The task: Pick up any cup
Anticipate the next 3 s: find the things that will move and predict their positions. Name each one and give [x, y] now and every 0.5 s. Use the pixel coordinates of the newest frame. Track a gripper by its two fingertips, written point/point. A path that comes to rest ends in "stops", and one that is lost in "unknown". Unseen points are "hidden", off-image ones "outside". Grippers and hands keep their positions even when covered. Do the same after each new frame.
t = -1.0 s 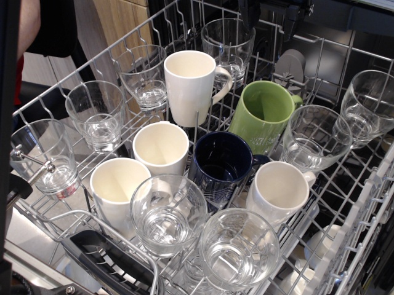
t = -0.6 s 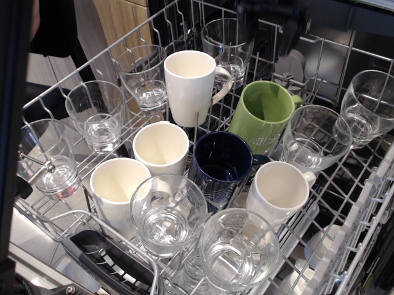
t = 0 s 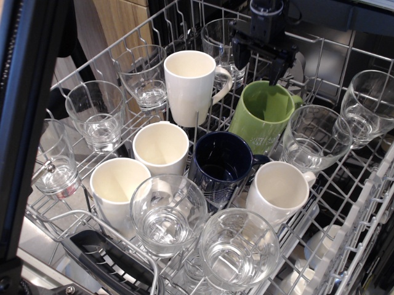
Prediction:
green mug: [262, 117] [262, 117] [262, 117] [264, 115] [264, 114] [271, 94] [276, 69]
black robot gripper: [238, 70]/[272, 85] [236, 86]/[268, 99] [235, 95]/[265, 107] [243, 99]/[258, 104] [243, 97]/[251, 102] [244, 78]/[254, 82] [247, 50]/[260, 54]

